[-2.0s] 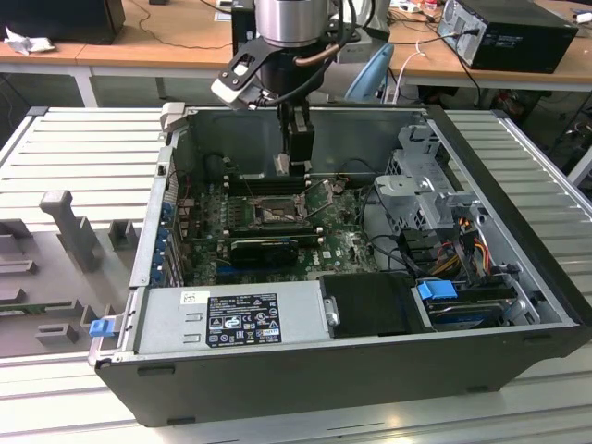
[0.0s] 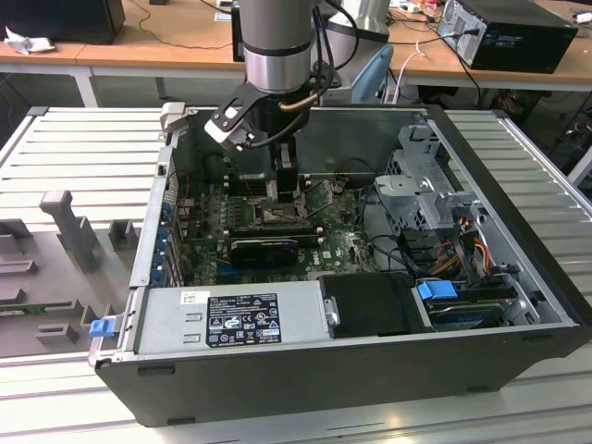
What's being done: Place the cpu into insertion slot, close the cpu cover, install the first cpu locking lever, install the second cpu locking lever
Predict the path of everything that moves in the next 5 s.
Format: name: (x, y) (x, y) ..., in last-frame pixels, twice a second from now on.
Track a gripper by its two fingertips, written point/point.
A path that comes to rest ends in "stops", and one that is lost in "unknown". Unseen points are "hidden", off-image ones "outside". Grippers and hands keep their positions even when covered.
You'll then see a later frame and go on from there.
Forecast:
silver square CPU: (282, 190) (281, 194) (279, 199) (277, 204) (277, 207) stops
gripper: (285, 205)/(282, 185) (284, 211)/(281, 192) (280, 217)/(278, 198) (280, 220)/(277, 201) (279, 221)/(276, 202) stops

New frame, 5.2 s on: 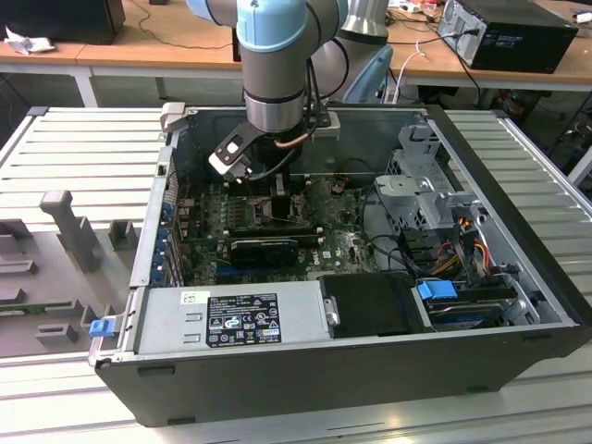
gripper: (280, 225)/(278, 203) (280, 224)/(278, 203) (280, 220)/(278, 199) (280, 215)/(279, 206) (279, 209)/(279, 209) (279, 206)/(279, 205) (279, 203)/(279, 203) (284, 203)/(284, 203) (284, 193)/(284, 193) (290, 187)/(290, 187) (306, 187)/(306, 186)

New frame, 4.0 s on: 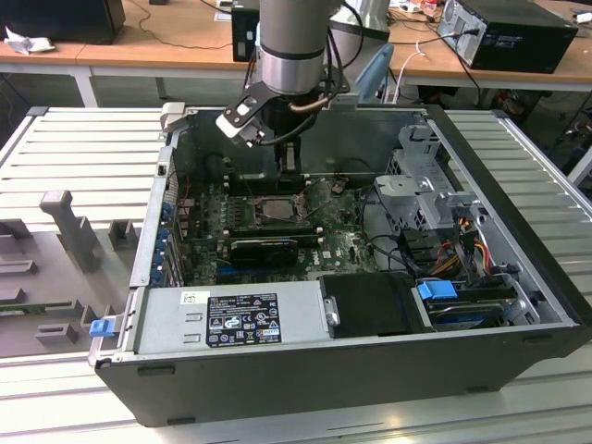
gripper: (284, 193)/(284, 193) (290, 187)/(290, 187) (306, 187)/(306, 186) (321, 186)/(321, 186) (331, 186)/(331, 186) (337, 188)/(336, 187) (339, 191)/(339, 191) (342, 191)/(342, 191) (342, 194)/(342, 193) (335, 194)/(335, 194) (333, 194)/(333, 194)

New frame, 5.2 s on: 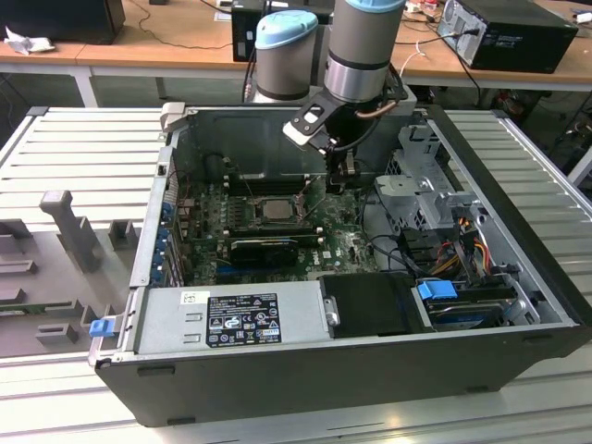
metal CPU cover frame: (313, 195) (311, 194) (309, 194) (307, 193) (306, 192) (305, 192) (303, 192) (302, 192) (301, 192) (300, 192) (293, 197)
gripper: (332, 194)/(332, 194) (330, 194)/(330, 194) (325, 194)/(325, 194) (323, 194)/(323, 194) (321, 195)/(321, 194) (319, 195)/(319, 194) (317, 195)/(317, 194) (315, 195)/(315, 194) (314, 195)/(314, 194) (312, 195)/(312, 195) (309, 195)/(309, 195)

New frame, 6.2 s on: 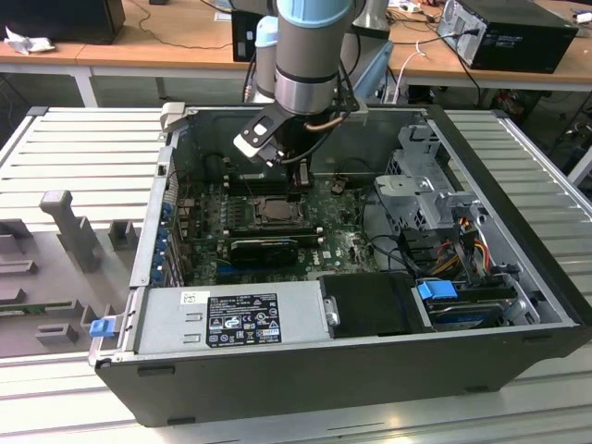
gripper: (298, 203)/(298, 202) (286, 203)/(286, 203) (282, 204)/(282, 203) (278, 204)/(278, 203) (278, 202)/(278, 202) (279, 194)/(279, 194) (279, 181)/(279, 181) stops

